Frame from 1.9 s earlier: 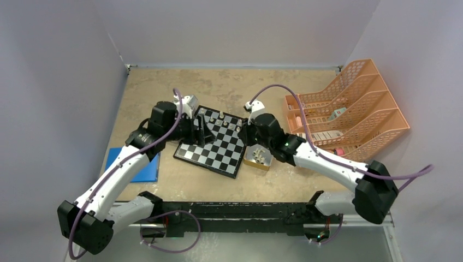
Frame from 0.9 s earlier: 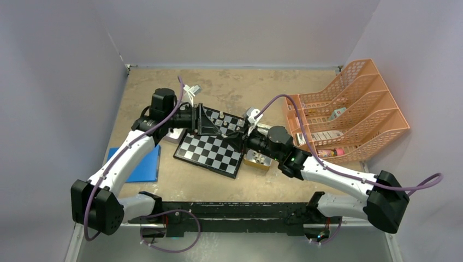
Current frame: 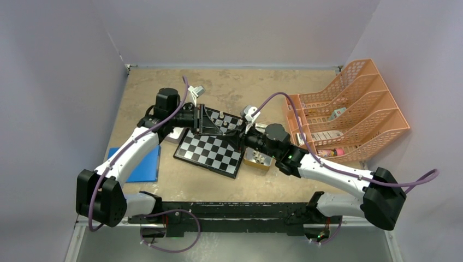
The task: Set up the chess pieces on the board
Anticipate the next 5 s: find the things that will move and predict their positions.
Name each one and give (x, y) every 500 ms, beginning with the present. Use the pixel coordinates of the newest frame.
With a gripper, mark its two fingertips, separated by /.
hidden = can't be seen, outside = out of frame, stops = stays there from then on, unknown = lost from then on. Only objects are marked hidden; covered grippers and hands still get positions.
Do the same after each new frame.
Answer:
white chess pawn: (221, 135) (220, 133) (218, 128) hidden hidden (200, 117) stops
robot's left gripper: (221, 133)/(222, 133) (221, 133)/(221, 132) (213, 122)/(214, 122) (200, 115)/(201, 115) (198, 117)/(200, 117) (198, 116)/(200, 115) (199, 115)/(200, 114) (198, 114)/(200, 114) (198, 115)/(201, 115) (198, 114)/(203, 113) (195, 100)/(207, 99)
robot's right gripper: (222, 136)/(223, 134) (220, 136)/(223, 133) (223, 137)/(238, 124) (226, 141)/(242, 129) (228, 142)/(244, 129) (228, 141)/(244, 129) (228, 142)/(245, 130) (229, 142)/(245, 130) (229, 141)/(246, 130) (230, 141)/(247, 131) (232, 140)/(250, 134)

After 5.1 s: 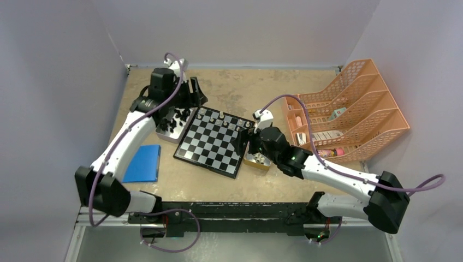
robot's left gripper: (193, 100)/(206, 99) (189, 133)/(201, 137) (190, 136)/(202, 140) stops
robot's right gripper: (233, 141)/(251, 136) (246, 139)/(257, 137) (256, 147)/(262, 147) (258, 148)/(263, 148) (261, 145)/(266, 145) (256, 144)/(264, 144) (255, 143)/(263, 143) (255, 140)/(261, 140) (257, 140)/(263, 140) (259, 143)/(266, 144) (261, 146)/(266, 146)

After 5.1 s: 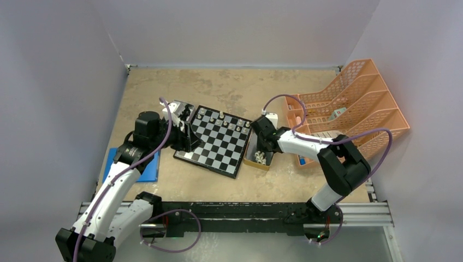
white chess pawn: (259, 153) (250, 145) (240, 138) (227, 140) (223, 143) (221, 143) (221, 143) (219, 130) hidden (206, 116) (206, 118)
robot's left gripper: (191, 137)/(203, 141) (191, 138)/(203, 141) (199, 135)/(206, 136) (211, 130)/(214, 131) (219, 136)/(220, 136) (221, 138)/(223, 138) (223, 139)/(223, 139) (219, 125)/(220, 125) (205, 101)/(206, 101) (206, 111)/(207, 111) (206, 112)/(207, 112)
robot's right gripper: (261, 147)/(265, 147) (261, 144)/(263, 145) (245, 132)/(247, 131) (226, 142)/(228, 140) (221, 145)/(223, 142) (220, 145)/(222, 143) (220, 145)/(222, 143) (220, 151)/(236, 135) (230, 146)/(249, 136) (233, 146)/(252, 138) (233, 146)/(252, 139)

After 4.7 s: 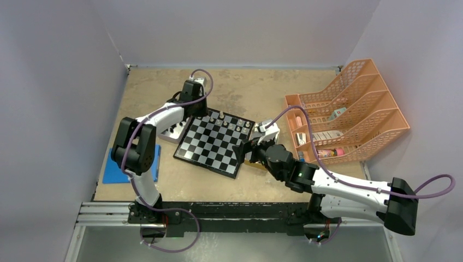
robot's left gripper: (206, 113)/(208, 113) (206, 112)/(207, 112) (205, 113)/(206, 113) (205, 114)/(206, 114) (204, 115)/(207, 115) (203, 117)/(207, 117) (202, 114)/(208, 114) (194, 97)/(209, 98) (187, 128)/(201, 131) (190, 131)/(203, 135) (190, 131)/(203, 135)
robot's right gripper: (233, 146)/(252, 138) (233, 146)/(253, 139) (233, 146)/(253, 139) (234, 146)/(253, 138) (234, 146)/(254, 138) (233, 146)/(253, 139) (233, 147)/(253, 140) (253, 137)/(265, 137) (258, 144)/(265, 145) (258, 154)/(265, 154) (259, 153)/(262, 153)

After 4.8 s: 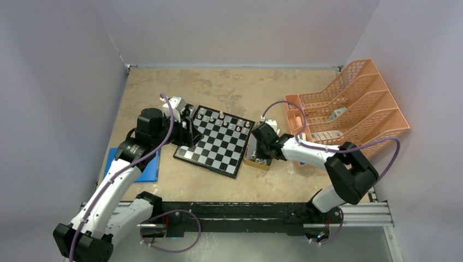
tall white chess piece: hidden (260, 153) (258, 137) (251, 127) (237, 131) (228, 138) (228, 140) (228, 140) (228, 137) (221, 126) (219, 115)
robot's left gripper: (190, 131)/(203, 135) (190, 131)/(203, 135) (188, 131)/(205, 136) (204, 134)/(213, 136) (221, 124)/(224, 124) (223, 131)/(226, 131) (228, 137)/(230, 138) (229, 137)/(230, 138) (228, 135)/(229, 136) (218, 123)/(220, 123) (217, 109)/(220, 109)
robot's right gripper: (258, 154)/(262, 155) (262, 146)/(264, 146) (262, 141)/(264, 141) (255, 127)/(257, 126) (230, 139)/(231, 137) (225, 139)/(227, 137) (224, 141)/(226, 139) (225, 141)/(226, 139) (222, 147)/(234, 133) (241, 145)/(259, 132) (246, 144)/(264, 133)

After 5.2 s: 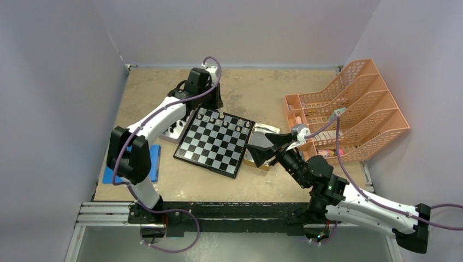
tall white chess piece: (219, 110) (227, 114) stops
robot's left gripper: (220, 105)/(222, 105) (227, 110)/(229, 110) (229, 111)/(231, 112) (229, 112)/(231, 113) (230, 113)/(232, 114) (229, 112)/(231, 113) (229, 113)/(231, 114) (229, 113)/(231, 114) (228, 115)/(231, 116) (226, 107)/(235, 110) (214, 94)/(229, 98)

